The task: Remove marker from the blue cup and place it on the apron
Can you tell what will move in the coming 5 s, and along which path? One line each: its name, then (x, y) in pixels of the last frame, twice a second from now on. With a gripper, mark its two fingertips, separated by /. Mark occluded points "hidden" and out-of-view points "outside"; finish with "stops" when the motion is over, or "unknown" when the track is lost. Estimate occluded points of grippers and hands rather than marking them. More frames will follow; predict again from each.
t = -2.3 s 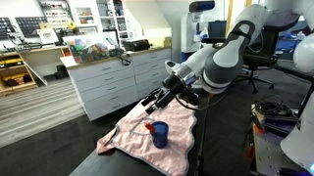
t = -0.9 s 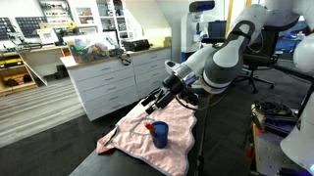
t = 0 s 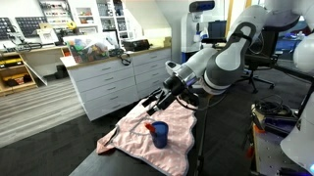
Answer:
gripper: (144, 106)/(148, 113) (145, 107)/(150, 115) (146, 110)/(152, 118) (147, 114)/(153, 122) (147, 120)/(154, 129) (146, 122)/(153, 131) (146, 125)/(150, 132) (146, 128)/(147, 130) (145, 129)/(147, 131) (145, 128)/(146, 130) (143, 123)/(144, 126)

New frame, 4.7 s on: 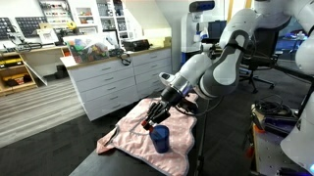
red-capped marker: (154, 133) (152, 129) (150, 125) (149, 120) (148, 115) (151, 113) (154, 111) (158, 110) (165, 113) (170, 116) (172, 120)
gripper: (144, 126)/(145, 128) (142, 121)/(143, 123) (140, 116)/(141, 118) (138, 113)/(139, 115) (137, 107)/(137, 108) (136, 100)/(136, 102) (140, 100)/(140, 101) (147, 105)/(147, 107) (155, 110)/(155, 112) (159, 113)/(159, 115) (164, 116)/(163, 118)

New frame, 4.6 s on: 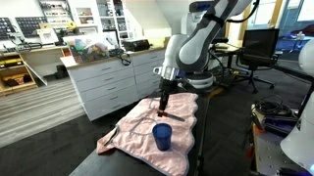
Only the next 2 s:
red-capped marker: (171, 116) (173, 121) (174, 123) stops
gripper: (160, 114)/(160, 116) (164, 117)/(164, 119) (166, 116)/(165, 122) (164, 111)/(163, 119) (163, 105)/(162, 113)

